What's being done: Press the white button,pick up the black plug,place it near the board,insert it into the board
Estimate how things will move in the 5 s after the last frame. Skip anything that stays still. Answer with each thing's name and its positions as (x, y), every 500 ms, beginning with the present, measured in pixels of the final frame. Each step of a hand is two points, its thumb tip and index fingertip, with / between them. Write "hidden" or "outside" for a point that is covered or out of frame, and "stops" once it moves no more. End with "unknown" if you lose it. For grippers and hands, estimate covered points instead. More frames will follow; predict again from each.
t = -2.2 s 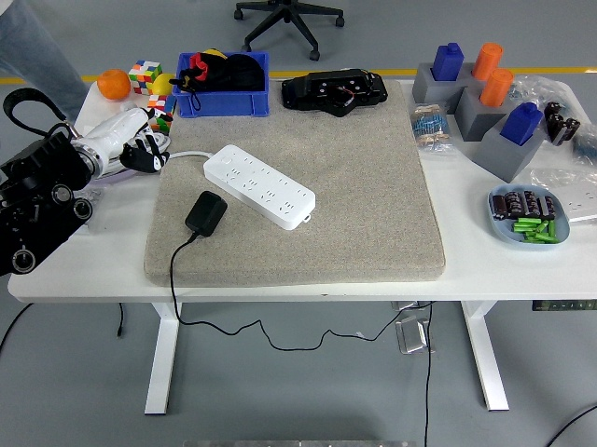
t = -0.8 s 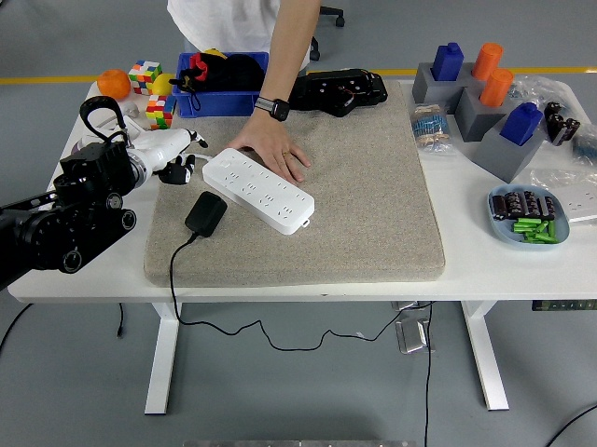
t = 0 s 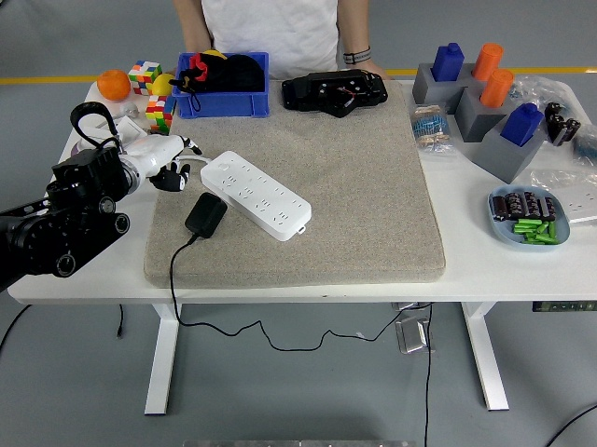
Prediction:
black plug: (206, 215) (205, 228) (205, 235) stops
white power strip: (256, 196) (256, 208) (257, 214) stops
white and black robot hand: (188, 166)/(201, 154) (186, 170)/(198, 158) (199, 180)/(213, 171) (207, 187)/(221, 179) (207, 189)/(221, 182) (213, 191)/(226, 184) (213, 185)/(227, 178) (210, 179)/(225, 167) (213, 188)/(221, 159) (237, 218)/(214, 177) (235, 243)/(205, 198)
human hand with watch on the right: (354, 82)/(375, 89) (354, 89)/(375, 96) (355, 91)/(377, 98) (326, 104)/(347, 119) (279, 134)/(304, 159) (248, 181)/(293, 210) (247, 180)/(293, 210) (250, 180)/(293, 210) (256, 182)/(294, 210) stops
human hand on the left: (209, 75)/(194, 84) (210, 82)/(195, 90) (211, 84)/(196, 93) (205, 83)/(187, 90) (195, 80)/(173, 85) (187, 71)/(169, 81) (195, 73)/(177, 83) (200, 72)/(181, 84) (207, 72)/(187, 85) stops

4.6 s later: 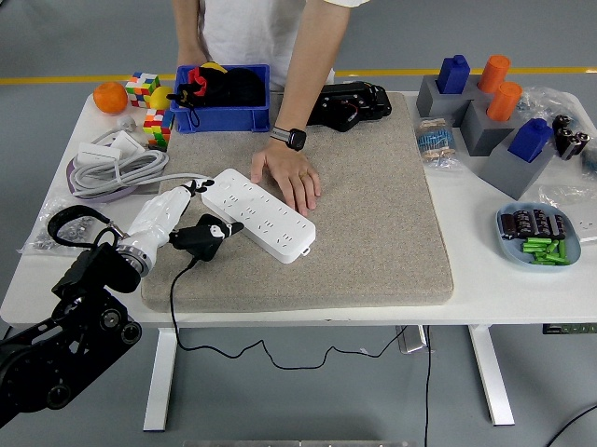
black plug: (206, 237) (206, 237) (206, 237) (205, 237) (206, 235) (207, 232) (212, 216) (218, 198) stops
white and black robot hand: (243, 225)/(213, 183) (233, 247)/(203, 202) (235, 255)/(209, 207) (226, 256)/(209, 211) (222, 251)/(214, 211) (222, 244)/(219, 209) (229, 227)/(226, 192) (236, 210)/(233, 175) stops

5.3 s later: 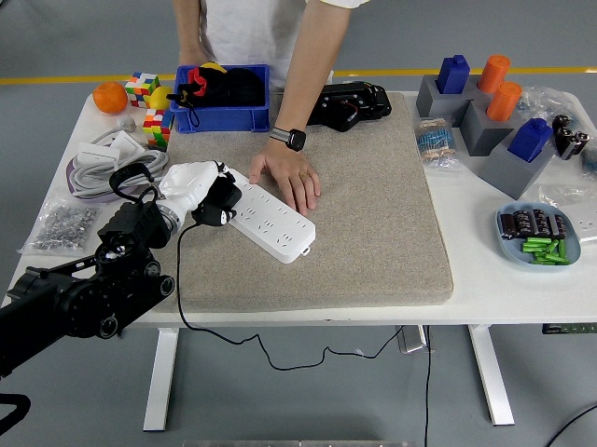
white and black robot hand: (235, 213)/(233, 180) (233, 213)/(231, 177) (235, 212)/(235, 168) (252, 223)/(239, 165) (265, 193)/(245, 126) (233, 219)/(213, 164) (234, 231)/(210, 186) (241, 229)/(218, 184) (248, 223)/(225, 180) (254, 224)/(235, 178) (253, 223)/(237, 178)

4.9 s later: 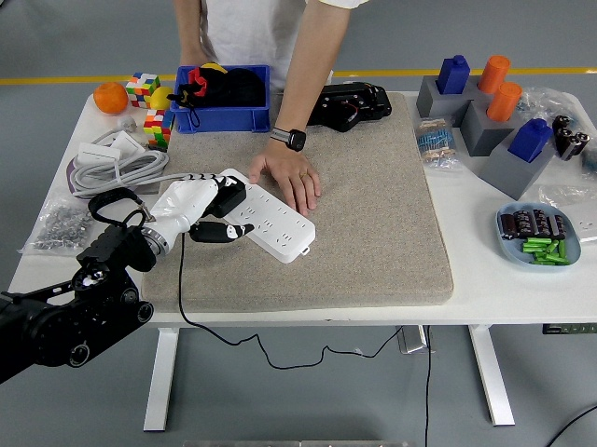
white and black robot hand: (254, 227)/(237, 181) (251, 204)/(235, 165) (201, 168)/(177, 134) (136, 148)/(108, 125) (111, 156)/(83, 138) (111, 163)/(85, 145) (115, 173)/(90, 157) (116, 172)/(93, 157) (114, 173)/(92, 158) stops
human hand with watch on the right: (253, 183)/(294, 210) (253, 183)/(294, 210) (191, 54)/(205, 67) outside outside outside outside outside outside outside outside
human hand on the left: (209, 72)/(189, 85) (195, 73)/(175, 85) (165, 14)/(167, 16) outside outside outside outside outside outside outside outside

